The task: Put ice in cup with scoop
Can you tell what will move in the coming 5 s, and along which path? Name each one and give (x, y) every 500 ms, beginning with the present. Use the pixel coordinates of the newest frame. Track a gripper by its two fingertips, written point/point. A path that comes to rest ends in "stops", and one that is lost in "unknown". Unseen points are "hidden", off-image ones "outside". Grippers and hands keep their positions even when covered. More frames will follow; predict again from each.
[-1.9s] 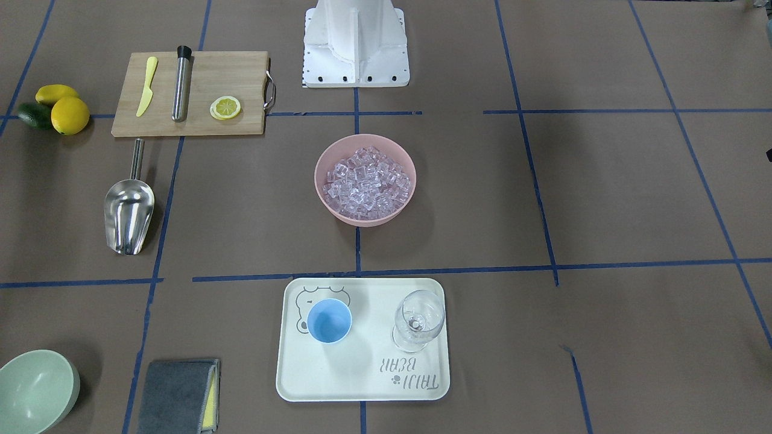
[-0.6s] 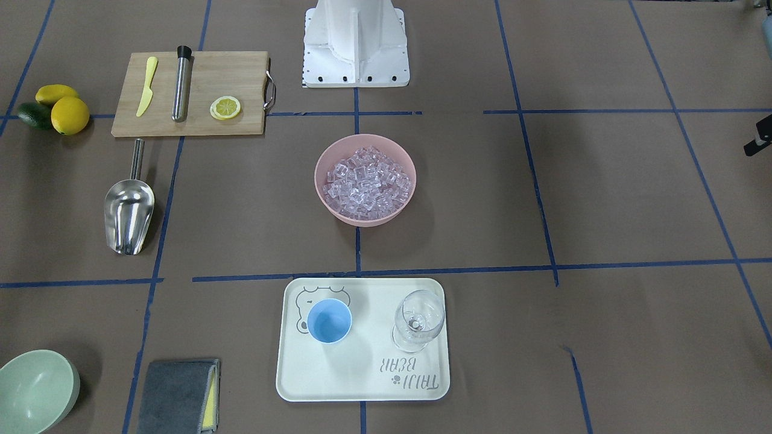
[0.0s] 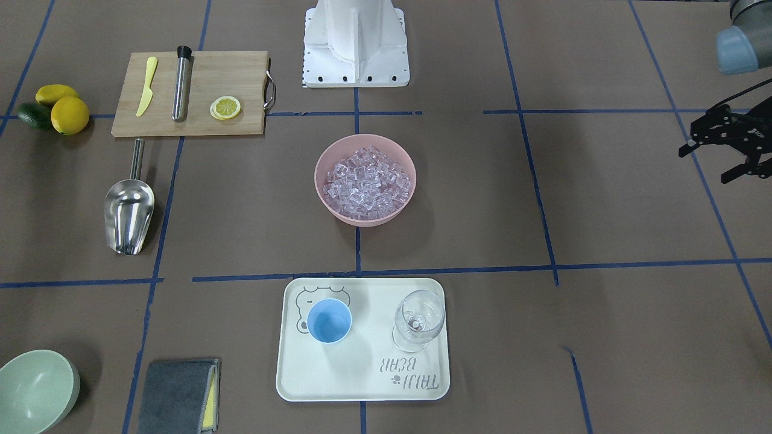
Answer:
robot's left gripper: (723, 178)/(683, 155) (637, 184)/(605, 151) (545, 193)/(520, 156) (477, 195)/(461, 157) (451, 191)/(439, 154) (448, 193)/(437, 156) stops
robot's right gripper: outside outside (4, 182)/outside (43, 169)/outside (78, 148)/(33, 155) (131, 150)/(89, 151) (161, 159)/(120, 157) (171, 161)/(131, 157) (164, 162)/(125, 158) (159, 164)/(131, 161) (151, 165)/(140, 164)

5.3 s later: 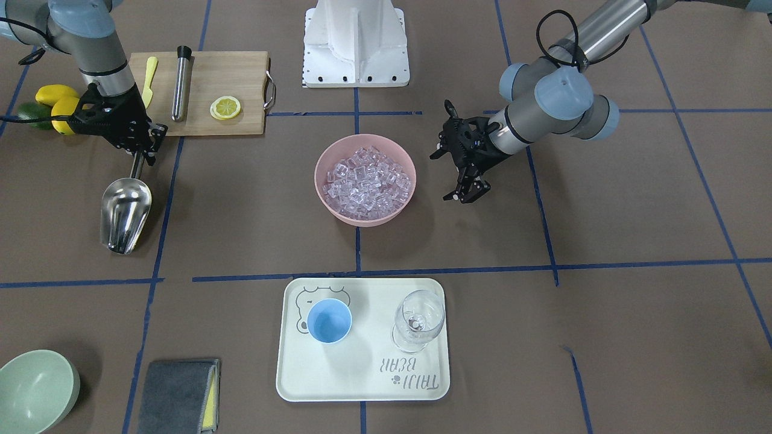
metal ice scoop: (127, 207) (139, 197) (169, 186) (202, 175) (235, 162) (267, 149) (291, 138) (292, 134) (296, 133) (304, 135) (308, 137)
robot's left gripper: (445, 198)/(433, 161) (444, 198)/(432, 161) (439, 199)/(427, 162) (434, 199)/(423, 162) (434, 199)/(423, 162) (433, 199)/(422, 162) (435, 206)/(423, 171) stops
robot's right gripper: (152, 164)/(143, 163) (159, 151)/(149, 151) (163, 140)/(153, 143) (188, 134)/(178, 139) (221, 125)/(212, 131) (235, 119)/(228, 126) (236, 113)/(230, 121) (237, 107)/(232, 114) (244, 104)/(239, 112) (254, 101)/(250, 109) (255, 101)/(251, 109)

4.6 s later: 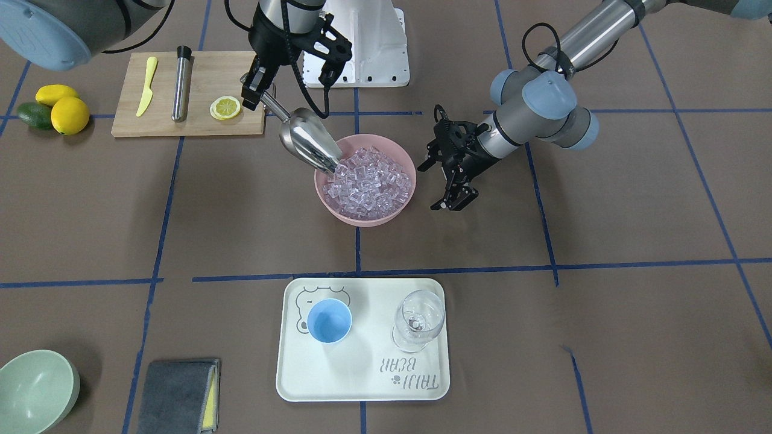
metal ice scoop: (305, 135) (309, 137) (313, 140) (318, 143) (324, 146) (328, 151) (332, 156) (335, 161) stops
robot's right gripper: (254, 100)/(250, 108) (257, 102)/(253, 109) (266, 104)/(262, 112) (275, 105)/(272, 113) (282, 113)/(279, 121) (282, 124)/(279, 132) (283, 135)/(279, 143) (287, 135)/(283, 144) (287, 138)/(284, 146) (290, 139)/(287, 148) (291, 143)/(287, 151)

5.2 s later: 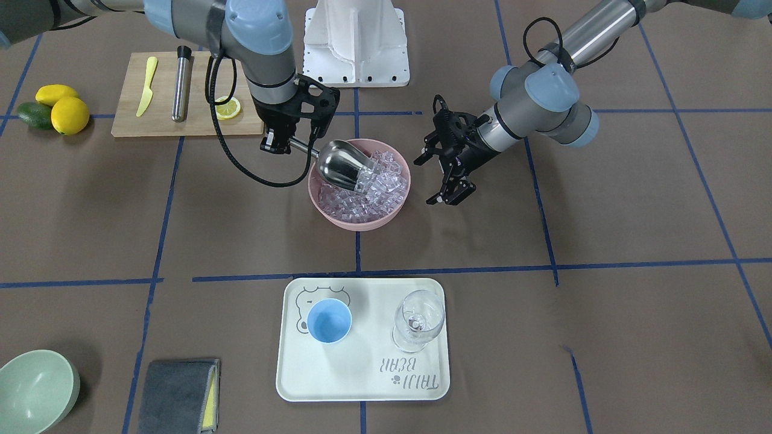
metal ice scoop: (340, 163) (343, 164) (344, 165) (344, 169) (344, 169) (346, 163) (347, 156) (343, 154) (336, 153) (326, 163) (310, 191)
clear ice cube: hidden hidden hidden hidden hidden hidden (376, 178) (372, 180) (367, 183) (373, 196) (398, 227)
small heap of ice cubes: (372, 181) (373, 182) (375, 183) (376, 188) (374, 187) (369, 179) (365, 171) (358, 169) (350, 170) (339, 182) (324, 212)
robot's left gripper: (428, 203)/(417, 167) (428, 202)/(417, 166) (431, 201)/(420, 165) (432, 202)/(421, 165) (432, 202)/(421, 165) (432, 202)/(421, 166) (433, 203)/(421, 166) (433, 202)/(422, 164) (433, 202)/(422, 165) (441, 207)/(429, 170) (448, 212)/(434, 174)
robot's right gripper: (292, 145)/(288, 153) (297, 142)/(293, 151) (299, 144)/(294, 153) (300, 147)/(295, 155) (299, 152)/(293, 160) (302, 145)/(297, 152) (305, 133)/(300, 140) (305, 127)/(299, 135) (306, 119)/(300, 127) (279, 126)/(271, 133) (269, 135)/(260, 142)

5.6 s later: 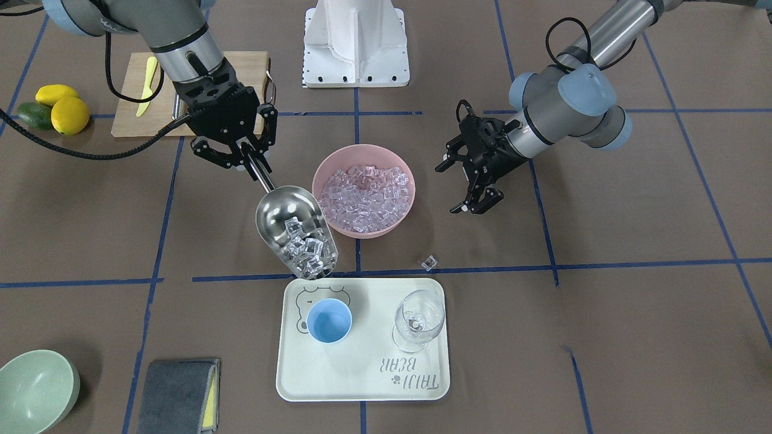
metal ice scoop: (292, 224) (284, 256) (288, 264) (292, 269) (294, 270) (293, 270) (257, 263) (222, 256) (172, 249) (91, 239) (109, 227)
small heap of ice cubes: (305, 247) (295, 281) (298, 288) (305, 298) (317, 312) (328, 323) stops
robot's left gripper: (451, 211)/(438, 174) (459, 212)/(445, 173) (463, 214)/(448, 175) (464, 214)/(449, 176) (464, 215)/(449, 176) (464, 215)/(449, 177) (484, 228)/(464, 190) (556, 255)/(525, 219) (641, 262)/(599, 233) (720, 240)/(671, 221) (751, 217)/(702, 204)
robot's right gripper: (269, 171)/(258, 177) (264, 201)/(252, 206) (264, 209)/(253, 214) (264, 212)/(252, 217) (262, 210)/(251, 216) (264, 213)/(253, 219) (240, 201)/(229, 208) (198, 191)/(185, 194) (152, 188)/(140, 190) (109, 183)/(98, 183) (124, 177)/(113, 177)

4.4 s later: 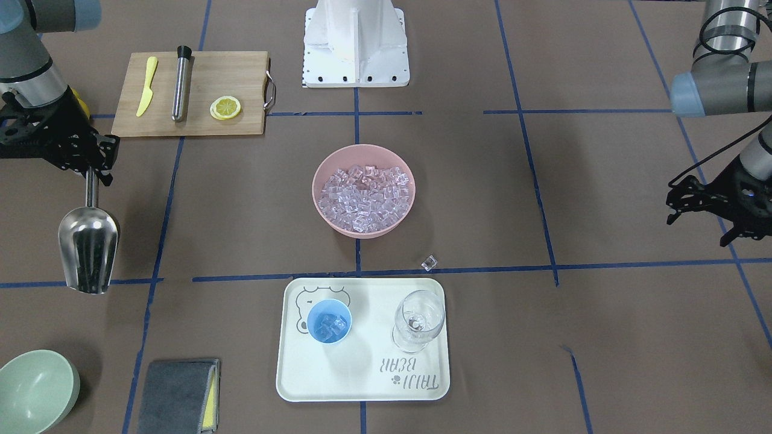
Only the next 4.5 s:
metal ice scoop: (89, 240) (107, 228) (125, 216) (128, 215) (130, 215) stops
robot's left gripper: (715, 244)/(667, 223) (749, 219)/(700, 204) (746, 208)/(699, 197) (742, 207)/(696, 195) (742, 207)/(695, 196) (745, 207)/(697, 196) (771, 202)/(722, 193) outside/(758, 182) outside outside/(771, 171)
robot's right gripper: (111, 184)/(100, 184) (120, 178)/(110, 178) (144, 169)/(134, 169) (148, 169)/(138, 169) (150, 169)/(140, 169) (164, 163)/(127, 162) (141, 158)/(98, 158) (46, 179)/outside outside outside

